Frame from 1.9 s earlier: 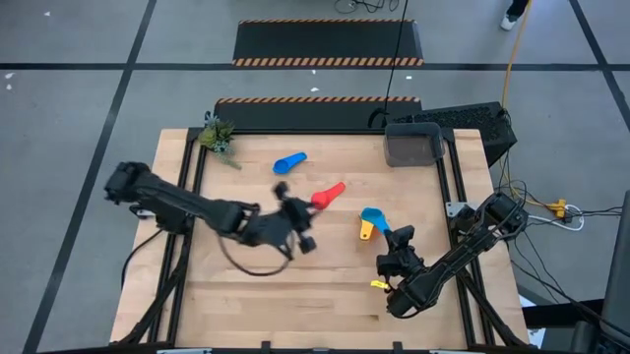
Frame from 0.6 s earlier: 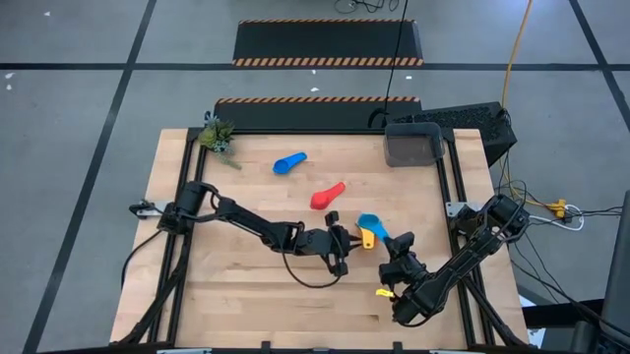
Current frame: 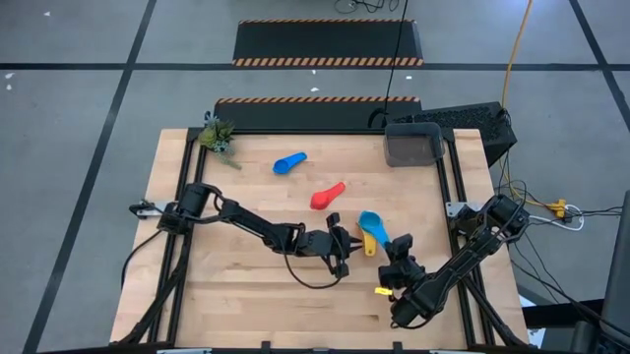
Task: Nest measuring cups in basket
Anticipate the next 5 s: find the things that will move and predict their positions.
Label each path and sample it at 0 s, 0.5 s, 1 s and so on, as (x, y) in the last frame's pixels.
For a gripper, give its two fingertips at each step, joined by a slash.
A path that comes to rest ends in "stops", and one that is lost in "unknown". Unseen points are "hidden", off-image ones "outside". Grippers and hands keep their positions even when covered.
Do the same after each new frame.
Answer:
light blue measuring cup: (372, 224) (369, 223) (369, 223) (368, 223) (367, 224) (366, 225) (366, 225) (366, 225) (361, 224) (357, 224) (352, 225)
yellow measuring cup: (367, 233) (365, 230) (365, 229) (365, 229) (366, 228) (366, 227) (366, 227) (366, 227) (361, 226) (356, 226) (351, 226)
robot's left gripper: (362, 242)/(363, 246) (360, 242)/(360, 247) (354, 237)/(355, 241) (354, 236)/(355, 241) (354, 236)/(355, 240) (354, 236)/(355, 240) (337, 221)/(338, 225) (319, 214)/(322, 217) (317, 214)/(320, 218) (316, 214)/(318, 217) (309, 212)/(311, 216)
robot's right gripper: (386, 244)/(386, 241) (384, 255)/(385, 245) (398, 243)/(399, 237) (389, 240)/(389, 239) (379, 247)/(379, 247) (373, 249)/(373, 249) (392, 238)/(392, 238) (389, 229)/(389, 229) (374, 225)/(374, 225) (361, 221)/(361, 221) (370, 215)/(370, 215)

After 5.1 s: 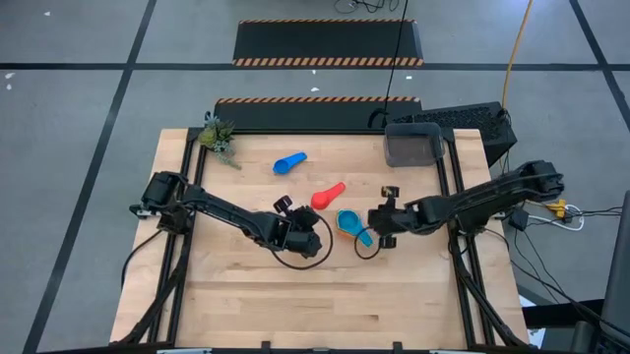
red measuring cup: (326, 197) (326, 197) (326, 197) (326, 197) (326, 197) (326, 197) (326, 192) (328, 188) (327, 188) (326, 186) (330, 179)
robot's left gripper: (309, 214)/(311, 218) (312, 205)/(320, 216) (313, 192)/(321, 202) (312, 198)/(317, 205) (318, 201)/(323, 207) (317, 201)/(321, 207) (309, 191)/(313, 198) (307, 181)/(312, 186) (307, 181)/(312, 187) (307, 181)/(312, 187) (308, 174)/(312, 180)
robot's right gripper: (372, 213)/(372, 213) (377, 208)/(377, 208) (368, 209)/(368, 209) (367, 207)/(367, 207) (365, 206)/(365, 201) (357, 197)/(354, 190) (350, 186)/(346, 180) (353, 190)/(348, 184) (345, 191)/(340, 187) (344, 191)/(343, 191) (344, 182)/(344, 182)

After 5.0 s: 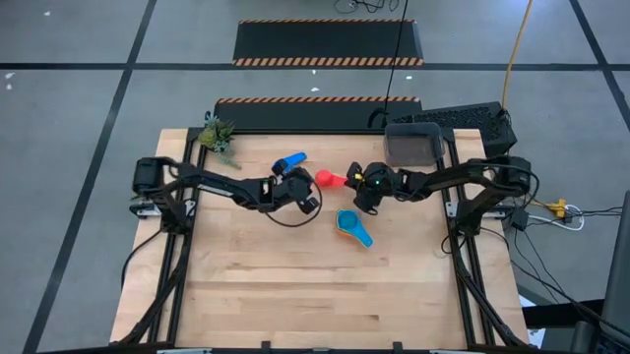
red measuring cup: (330, 179) (335, 171) (336, 183) (332, 212) (330, 223) (329, 223) (329, 222) (327, 224) stops
robot's left gripper: (308, 174)/(312, 180) (307, 172)/(312, 179) (306, 180)/(315, 195) (307, 200)/(316, 217) (300, 203)/(311, 222) (298, 198)/(308, 219) (302, 203)/(309, 224) (302, 213)/(301, 235) stops
robot's right gripper: (344, 182)/(344, 182) (351, 179)/(351, 179) (353, 194)/(353, 194) (351, 225)/(351, 225) (352, 229)/(352, 229) (353, 231)/(353, 231) (353, 229)/(353, 229) (349, 235)/(349, 235) stops

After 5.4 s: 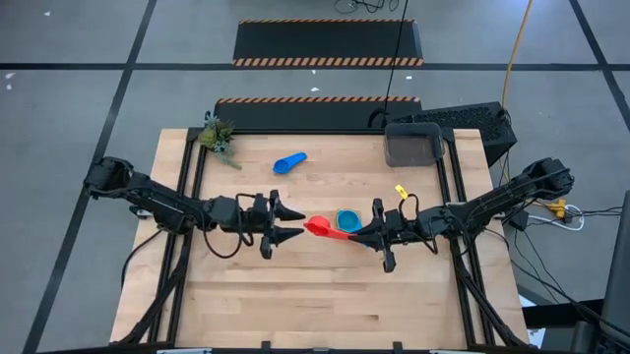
robot's left gripper: (305, 218)/(304, 231) (316, 218)/(316, 232) (315, 220)/(314, 232) (311, 229)/(310, 238) (310, 225)/(310, 234) (310, 229)/(310, 230) (310, 230)/(310, 230) (308, 227)/(308, 228) (305, 219)/(305, 219) stops
robot's right gripper: (348, 236)/(348, 236) (348, 236)/(348, 236) (348, 237)/(348, 237) (348, 241)/(348, 241) (348, 240)/(348, 240) (348, 239)/(348, 239) (349, 238)/(348, 236) (352, 244)/(354, 222) (366, 240)/(370, 226) (363, 241)/(360, 247) (349, 239)/(347, 250)

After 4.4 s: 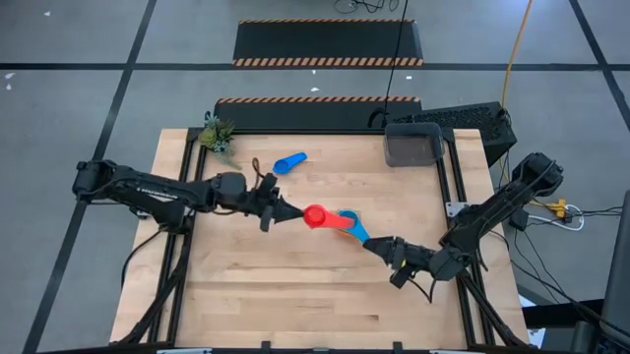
red measuring cup: (324, 218) (322, 220) (322, 220) (324, 219) (324, 219) (325, 218) (329, 217) (333, 231) (336, 244) (350, 236) (360, 221)
robot's left gripper: (304, 215)/(304, 215) (303, 216)/(303, 216) (303, 216)/(303, 217) (304, 215)/(303, 215) (304, 215)/(304, 215) (304, 215)/(304, 215) (305, 196)/(304, 206) (297, 174)/(299, 190) (295, 178)/(299, 192) stops
robot's right gripper: (365, 241)/(363, 244) (352, 239)/(350, 250) (344, 230)/(343, 239) (345, 225)/(345, 232) (344, 226)/(344, 233) (344, 229)/(344, 229) (348, 226)/(348, 226) (352, 231)/(352, 231) (360, 250)/(360, 250) (371, 249)/(371, 249) (392, 217)/(392, 217)

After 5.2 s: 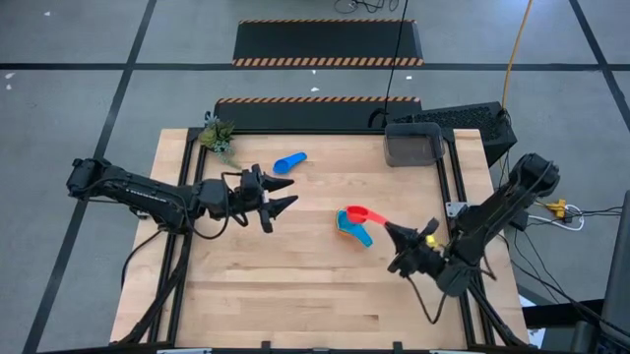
red measuring cup: (363, 215) (360, 218) (357, 221) (353, 223) stops
robot's right gripper: (386, 224)/(386, 224) (373, 235)/(373, 235) (369, 237)/(369, 237) (367, 234)/(367, 234) (367, 234)/(368, 233) (366, 235)/(369, 233) (363, 245)/(366, 240) (364, 245)/(366, 241) (365, 250)/(366, 245) (366, 250)/(369, 242) (364, 252)/(369, 237)

